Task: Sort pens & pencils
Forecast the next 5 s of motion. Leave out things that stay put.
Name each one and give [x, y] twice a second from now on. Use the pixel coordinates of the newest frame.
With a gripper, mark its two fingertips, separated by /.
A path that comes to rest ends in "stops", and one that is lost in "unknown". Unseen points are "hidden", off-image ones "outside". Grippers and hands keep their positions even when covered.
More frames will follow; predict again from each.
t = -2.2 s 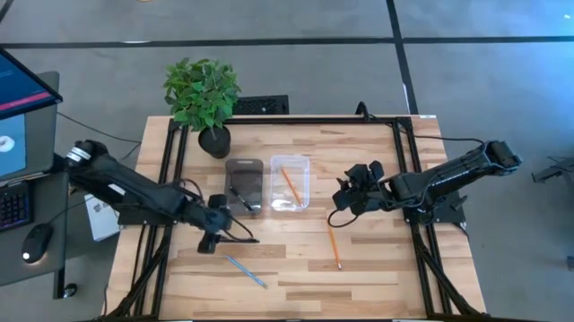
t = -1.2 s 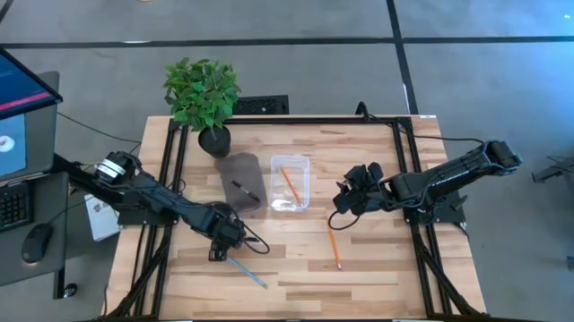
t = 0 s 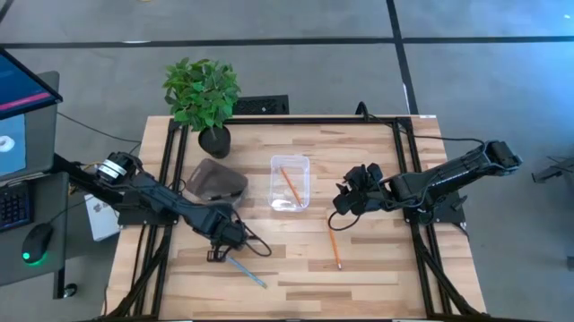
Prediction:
robot's left gripper: [226, 237]/[226, 237] [218, 214]/[218, 215] [207, 190]/[207, 191] [207, 192]/[207, 192] [212, 190]/[212, 193] [212, 189]/[212, 193] [228, 185]/[228, 189] [221, 179]/[221, 184] stops
robot's right gripper: [336, 185]/[344, 178] [337, 185]/[344, 178] [337, 185]/[344, 178] [337, 185]/[344, 178] [336, 185]/[344, 178] [337, 184]/[344, 177] [341, 184]/[348, 179] [342, 176]/[351, 174] [342, 172]/[350, 173] stops

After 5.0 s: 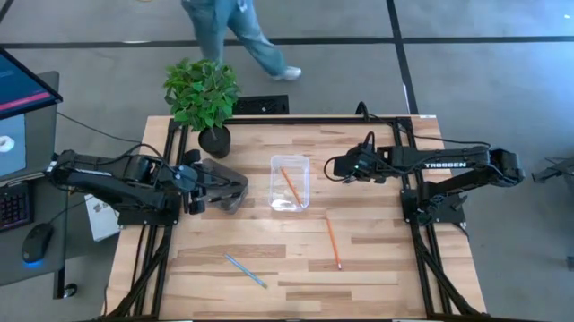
black pen: hidden hidden hidden hidden hidden hidden hidden hidden [356, 183] [354, 192] [353, 206]
robot's right gripper: [342, 171]/[350, 173] [342, 171]/[350, 173] [341, 171]/[350, 173] [341, 172]/[350, 171] [339, 173]/[349, 169] [347, 180]/[355, 170] [347, 182]/[356, 174] [340, 178]/[350, 171] [342, 184]/[352, 178] [341, 192]/[354, 191] [339, 203]/[352, 205]

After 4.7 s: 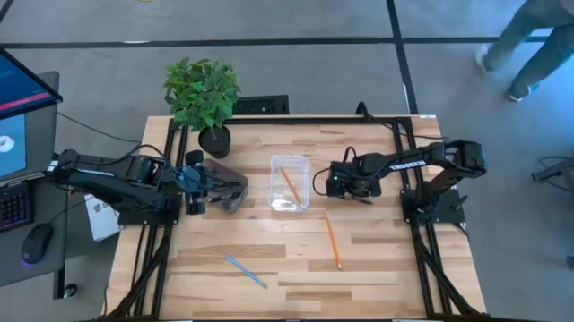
black pen: [353, 198] [352, 212] [339, 219] [334, 218] [346, 219] stops
robot's left gripper: [218, 181]/[218, 186] [218, 181]/[218, 186] [218, 185]/[218, 190] [216, 189]/[217, 193] [216, 189]/[216, 193] [216, 189]/[216, 193] [219, 188]/[219, 193] [225, 191]/[226, 195] [234, 196]/[234, 200] [237, 200]/[237, 204] [237, 200]/[237, 204]
robot's right gripper: [340, 197]/[353, 197] [338, 205]/[351, 209] [337, 204]/[348, 211] [332, 195]/[343, 202] [321, 207]/[334, 202] [303, 211]/[310, 198] [319, 209]/[325, 195] [347, 214]/[352, 200] [361, 225]/[364, 211] [358, 227]/[360, 214] [358, 230]/[359, 218]

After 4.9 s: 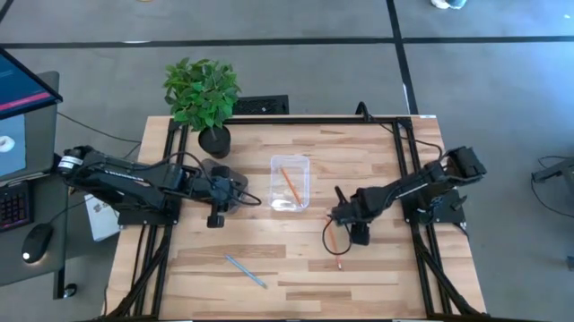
black pen: [346, 219] [346, 219] [337, 218] [323, 216] [305, 208] [290, 197] [281, 188] [280, 183] [277, 180] stops
robot's left gripper: [237, 200]/[237, 204] [237, 199]/[237, 204] [238, 199]/[238, 204] [239, 199]/[238, 204] [252, 197]/[251, 202] [250, 192]/[248, 202] [249, 179]/[247, 191] [255, 170]/[251, 176] [260, 172]/[257, 174] [267, 174]/[262, 174] [269, 172]/[263, 175]
robot's right gripper: [358, 231]/[360, 218] [356, 224]/[357, 219] [353, 221]/[353, 219] [337, 223]/[337, 220] [307, 211]/[308, 209] [295, 200]/[296, 198] [285, 195]/[286, 192] [285, 192]/[286, 190] [282, 191]/[283, 189] [281, 190]/[282, 188] [281, 187]/[282, 185]

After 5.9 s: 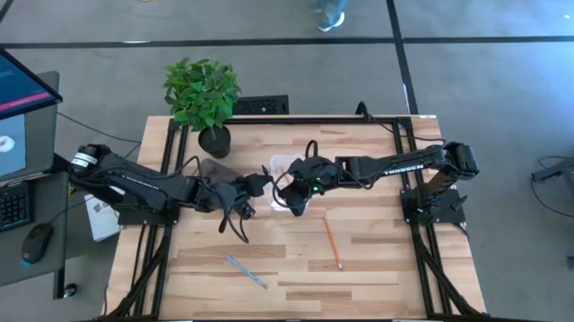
black pen: [274, 182] [271, 182] [270, 182] [269, 177] [263, 175] [255, 174] [250, 182] [235, 184] [222, 187] [218, 188] [217, 189]
robot's left gripper: [272, 176]/[265, 178] [270, 175]/[268, 176] [270, 172]/[269, 172] [269, 169]/[268, 169] [259, 162]/[259, 163] [252, 173]/[253, 175] [249, 185]/[250, 186] [235, 189]/[236, 190] [224, 189]/[226, 189] [221, 186]/[223, 185] [226, 190]/[227, 189]
robot's right gripper: [279, 195]/[280, 193] [278, 196]/[279, 193] [277, 197]/[279, 194] [277, 200]/[279, 195] [292, 199]/[296, 187] [323, 171]/[330, 158] [334, 167]/[341, 156] [339, 176]/[345, 163] [338, 191]/[341, 178] [339, 200]/[340, 186] [341, 204]/[341, 190]

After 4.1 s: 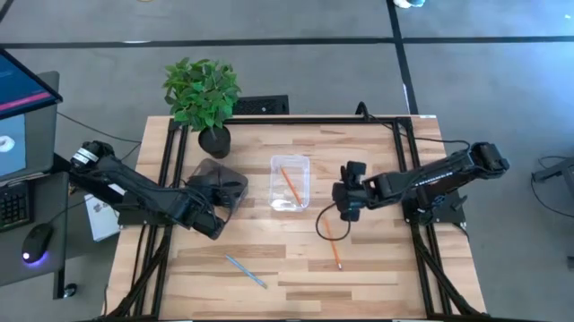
robot's left gripper: [222, 190]/[224, 190] [222, 186]/[223, 186] [226, 190]/[227, 189] [224, 191]/[227, 189] [230, 185]/[233, 187] [256, 196]/[257, 200] [257, 197]/[258, 202] [251, 207]/[250, 211] [257, 211]/[255, 215] [258, 205]/[254, 213] [256, 203]/[253, 211]
robot's right gripper: [338, 194]/[340, 180] [339, 201]/[340, 187] [341, 204]/[341, 190] [341, 203]/[341, 189] [345, 204]/[347, 190] [334, 216]/[338, 203] [336, 223]/[342, 212] [326, 235]/[334, 227] [320, 238]/[329, 229] [326, 244]/[336, 237] [331, 253]/[342, 246]

